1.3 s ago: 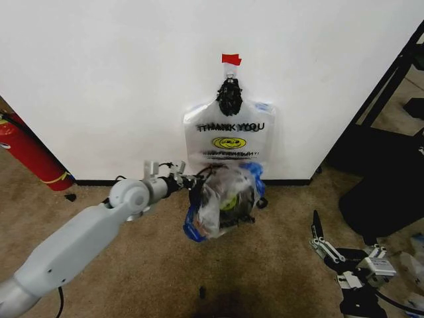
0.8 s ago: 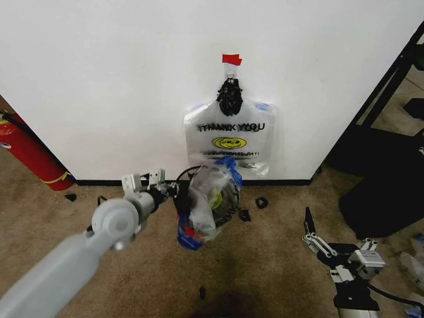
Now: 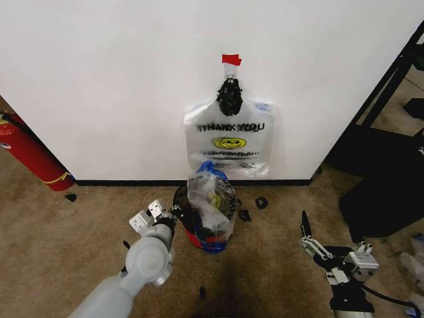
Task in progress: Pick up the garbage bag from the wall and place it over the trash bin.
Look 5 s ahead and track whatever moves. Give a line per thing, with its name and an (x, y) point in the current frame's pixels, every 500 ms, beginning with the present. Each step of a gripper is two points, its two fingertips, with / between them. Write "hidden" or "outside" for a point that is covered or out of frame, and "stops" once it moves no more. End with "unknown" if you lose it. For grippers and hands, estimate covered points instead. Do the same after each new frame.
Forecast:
robot's left gripper: (177, 205)/(178, 204) (180, 210)/(180, 210) (181, 212)/(185, 209) (165, 209)/(180, 199) (167, 189)/(191, 185) (180, 198)/(205, 202) (185, 200)/(201, 202) (190, 200)/(193, 200) (190, 200)/(190, 200) stops
robot's right gripper: (344, 217)/(306, 215) (343, 217)/(305, 215) (343, 218)/(306, 215) (341, 216)/(303, 213) (338, 216)/(301, 214) (340, 219)/(303, 217) (340, 218)/(303, 216) (338, 216)/(301, 215) (328, 218)/(296, 215) (302, 209)/(276, 207) (282, 195)/(260, 192)

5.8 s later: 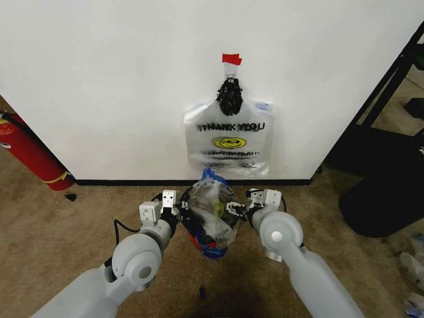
clear plastic bag with blue handles: (213, 212) (213, 212) (212, 211) (212, 207) (211, 203) (211, 199) (215, 198) (218, 197) (231, 195) (240, 195) (241, 195)
black trash bin with red base: (209, 216) (209, 216) (208, 216) (209, 213) (210, 210) (211, 207) (217, 204) (222, 201) (236, 198) (245, 198) (247, 198)
robot's left gripper: (188, 197)/(189, 197) (189, 196)/(189, 196) (188, 195)/(188, 195) (186, 195)/(186, 195) (180, 190)/(180, 190) (165, 188)/(165, 188) (168, 200)/(168, 200) (169, 202)/(170, 202) (163, 198)/(180, 197) (199, 227)/(222, 220) (218, 226)/(232, 222)
robot's right gripper: (253, 206)/(230, 202) (244, 210)/(225, 207) (234, 209)/(228, 208) (231, 208)/(231, 208) (236, 207)/(236, 207) (239, 203)/(239, 203) (246, 199)/(246, 199) (247, 198)/(247, 198) (262, 200)/(261, 200) (270, 205)/(270, 205) (270, 204)/(270, 204)

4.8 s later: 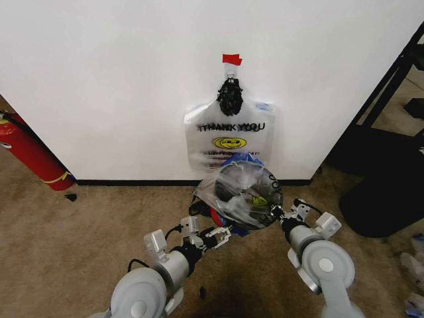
clear plastic bag with blue handles: (242, 195) (240, 195) (239, 196) (237, 196) (235, 196) (236, 199) (241, 205) (238, 210) (239, 213) stops
black trash bin with red base: (247, 198) (246, 198) (244, 198) (243, 198) (242, 198) (243, 200) (247, 206) (246, 210) (246, 213) stops
robot's left gripper: (215, 228)/(233, 222) (221, 224)/(228, 222) (222, 222)/(223, 222) (214, 227)/(215, 227) (210, 233)/(211, 233) (184, 231)/(198, 231) (172, 199)/(196, 200) (178, 174)/(200, 174) (186, 168)/(204, 171) (199, 177)/(208, 181) (204, 182)/(208, 184)
robot's right gripper: (270, 204)/(270, 204) (268, 205)/(268, 205) (268, 204)/(268, 204) (268, 204)/(268, 204) (267, 205)/(267, 205) (269, 203)/(269, 203) (274, 201)/(274, 201) (268, 188)/(268, 188) (268, 190)/(268, 191) stops

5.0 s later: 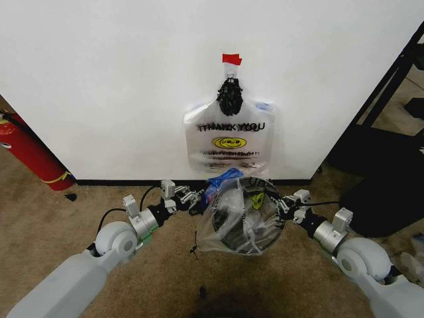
clear plastic bag with blue handles: (238, 214) (236, 216) (234, 219) (232, 217) (229, 214) (235, 203) (238, 198) (235, 195) (231, 192) (225, 191) (222, 193)
black trash bin with red base: (245, 214) (244, 216) (241, 218) (240, 216) (238, 213) (243, 203) (243, 199) (238, 197) (234, 194) (231, 193) (228, 194)
robot's left gripper: (204, 182)/(208, 184) (208, 184)/(208, 184) (202, 182)/(202, 182) (195, 185)/(199, 186) (169, 182)/(184, 186) (169, 182)/(187, 184) (193, 188)/(199, 189) (210, 200)/(210, 200) (224, 199)/(224, 199) (232, 198)/(232, 198) (238, 195)/(238, 195)
robot's right gripper: (267, 191)/(267, 191) (265, 192)/(265, 192) (264, 194)/(264, 194) (262, 194)/(262, 195) (261, 192)/(261, 192) (269, 192)/(269, 192) (274, 194)/(274, 194) (268, 189)/(268, 189) (265, 187)/(265, 187) (262, 185)/(262, 185) (260, 185)/(260, 185)

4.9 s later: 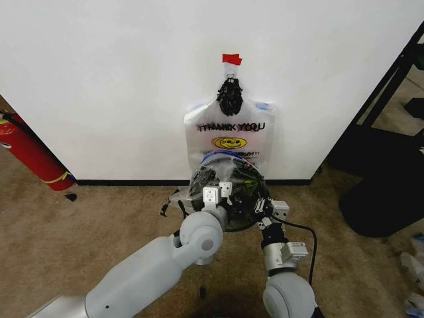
clear plastic bag with blue handles: (223, 193) (221, 194) (219, 196) (222, 196) (228, 194) (234, 192) (236, 190) (235, 186) (235, 187) (235, 189) (235, 191)
black trash bin with red base: (229, 194) (227, 196) (225, 197) (229, 197) (236, 195) (242, 193) (243, 191) (240, 189) (239, 190) (237, 192) (236, 194)
robot's left gripper: (238, 195)/(238, 195) (233, 193)/(233, 193) (232, 191)/(232, 191) (229, 190)/(229, 190) (236, 193)/(236, 193) (243, 175)/(243, 175) (242, 172)/(242, 172) (235, 174)/(235, 174) (232, 175)/(232, 175) (230, 178)/(230, 178) (232, 181)/(232, 181)
robot's right gripper: (260, 185)/(260, 185) (259, 186)/(259, 186) (256, 188)/(256, 188) (261, 188)/(261, 188) (274, 188)/(274, 188) (272, 191)/(272, 191) (271, 191)/(271, 191) (270, 187)/(270, 187) (271, 187)/(270, 187) (265, 189)/(265, 189) (266, 191)/(266, 191)

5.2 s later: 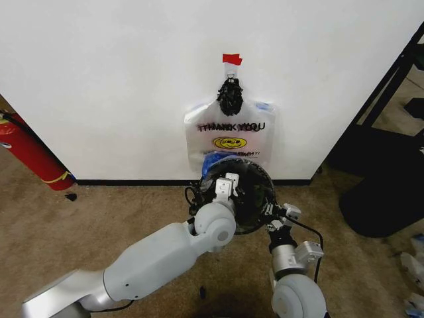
clear plastic bag with blue handles: (236, 192) (232, 195) (229, 198) (233, 197) (240, 196) (240, 198) (238, 196) (238, 196) (237, 195) (233, 197) (232, 196)
black trash bin with red base: (237, 195) (234, 199) (230, 202) (234, 199) (241, 198) (241, 200) (240, 198) (239, 197) (239, 196) (236, 197) (235, 196)
robot's left gripper: (239, 186)/(239, 186) (242, 194)/(243, 194) (241, 193)/(241, 193) (241, 201)/(248, 203) (236, 195)/(258, 202) (208, 160)/(234, 157) (195, 168)/(216, 163) (205, 166)/(213, 163) (209, 164)/(209, 164) (194, 163)/(194, 163) (206, 163)/(206, 163)

